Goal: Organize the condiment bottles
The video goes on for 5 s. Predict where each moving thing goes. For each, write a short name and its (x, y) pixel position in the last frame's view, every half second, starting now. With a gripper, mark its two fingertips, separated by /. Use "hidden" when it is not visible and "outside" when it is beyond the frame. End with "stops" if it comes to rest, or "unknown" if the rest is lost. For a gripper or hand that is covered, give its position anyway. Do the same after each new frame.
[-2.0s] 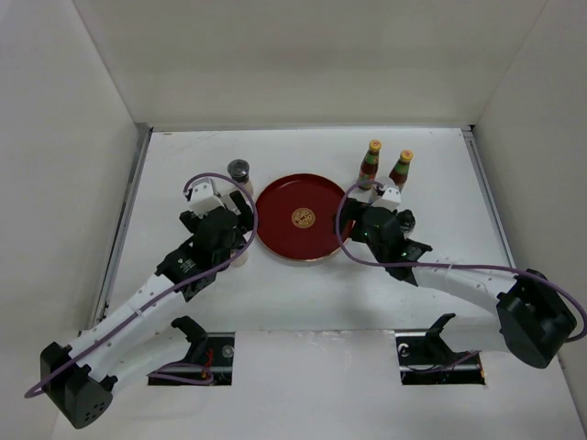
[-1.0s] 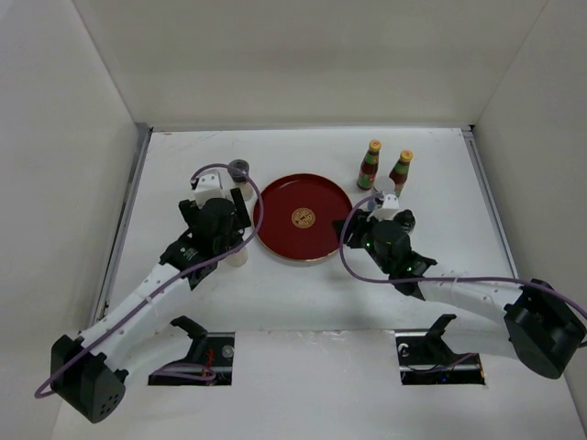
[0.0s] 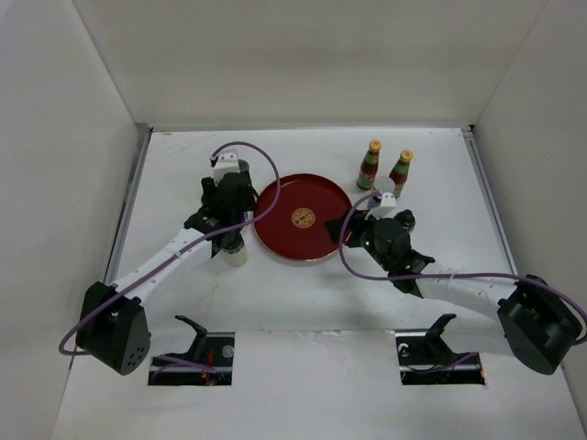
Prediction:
tall blue-label shaker with silver lid: (242, 200) (279, 177) (285, 179) (292, 181) stops
grinder with grey cap: (241, 179) (241, 179) (241, 179) (241, 179) (241, 179) (241, 179) hidden (268, 197) (271, 202) stops
robot's left gripper: (222, 196)/(244, 193) (263, 162)/(285, 161) (279, 167)/(301, 167) (252, 158)/(283, 153) (222, 167)/(252, 159) (228, 172)/(248, 167) (241, 166)/(264, 163) (254, 184)/(277, 182) (257, 189)/(282, 188) (222, 177)/(254, 168) (201, 207)/(228, 197)

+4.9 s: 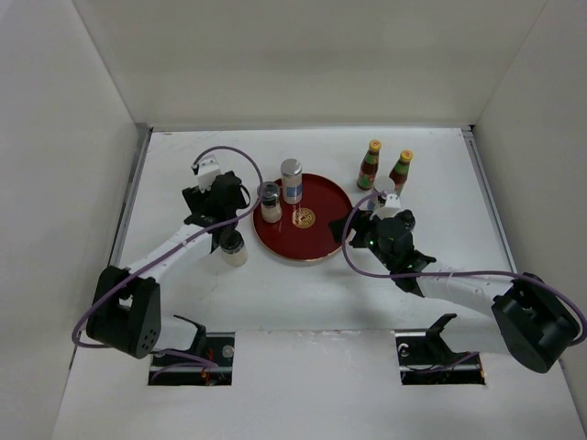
short jar with black lid: (233, 248) (233, 248) (233, 248) (233, 248) (233, 248) (233, 248) hidden hidden hidden hidden (270, 221)
robot's left gripper: (201, 205)/(229, 195) (197, 206)/(220, 195) (197, 203)/(216, 195) (233, 175)/(257, 170) (281, 199)/(304, 199) (284, 206)/(304, 206) (284, 194)/(313, 195) (218, 220)/(250, 213) (217, 239)/(246, 234) (221, 237)/(244, 234) (257, 209)/(280, 209)

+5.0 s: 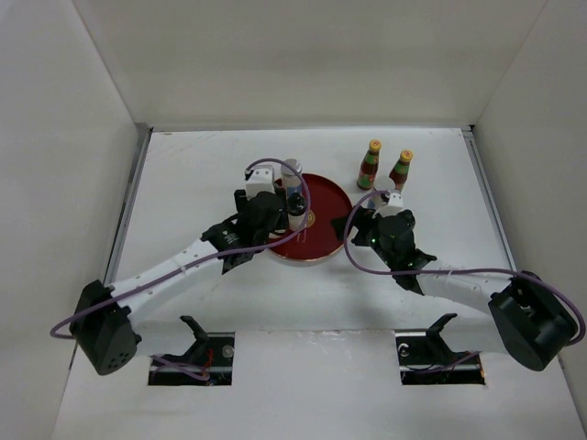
red sauce bottle with yellow cap: (369, 166) (369, 166) (369, 166) (369, 166) (369, 166) (369, 166) (369, 166) (369, 166) (369, 166) (356, 165) (332, 166)
robot's left gripper: (257, 209)/(280, 209) (267, 212)/(290, 214) (262, 217)/(293, 220) (256, 206)/(273, 206) (239, 219)/(248, 217) (236, 218)/(246, 215) stops
robot's right gripper: (332, 220)/(354, 222) (333, 218)/(355, 220) (346, 209)/(361, 211) (366, 178)/(369, 178) (376, 165)/(405, 173) (369, 148)/(390, 151) (367, 138)/(385, 140) (367, 141)/(382, 143) (369, 144)/(380, 145) (366, 142)/(378, 143) (328, 143)/(340, 141)

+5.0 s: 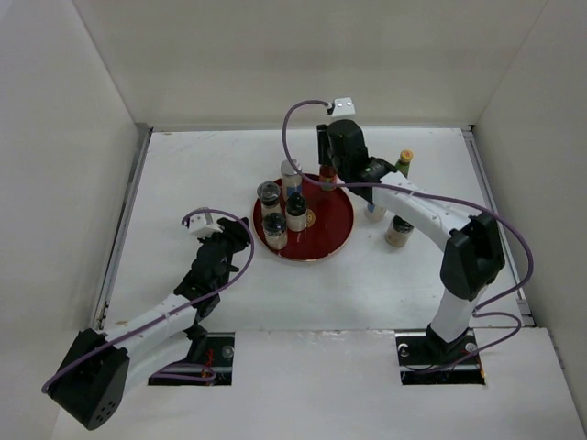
red sauce bottle with yellow cap: (399, 174) (399, 174) (399, 174) (399, 174) (399, 174) (400, 166) (374, 156) (342, 177) (321, 192) stops
robot's right gripper: (324, 144)/(336, 143) (315, 156)/(327, 154) (313, 152)/(340, 150) (400, 141)/(427, 149) (397, 153)/(412, 157) (401, 144)/(413, 147) (368, 134)/(381, 135) (331, 163)/(343, 163) (313, 174)/(326, 172) (322, 168)/(350, 167) (367, 177)/(396, 181)

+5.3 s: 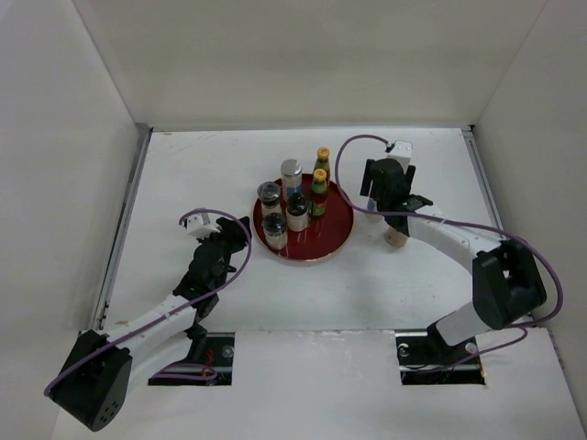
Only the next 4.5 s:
tall blue-label shaker with silver lid: (380, 199) (367, 195) (349, 197) (341, 197) stops
tan spice bottle with black spout cap: (400, 228) (400, 228) (400, 228) (400, 228) (400, 228) (400, 228) (384, 225) (342, 221) (323, 225) (322, 225)
robot's left gripper: (233, 222)/(246, 217) (233, 222)/(246, 217) (234, 222)/(246, 217) (234, 223)/(246, 218) (234, 223)/(246, 218) (234, 222)/(246, 217) (234, 223)/(246, 218) (229, 226)/(247, 218) (219, 227)/(246, 214) (211, 231)/(238, 215)
robot's right gripper: (371, 181)/(395, 185) (367, 177)/(388, 180) (339, 182)/(360, 183) (334, 175)/(361, 178) (395, 185)/(405, 188) (393, 214)/(419, 223) (391, 213)/(413, 219) (326, 214)/(347, 212) (308, 217)/(337, 212) (354, 192)/(385, 197)

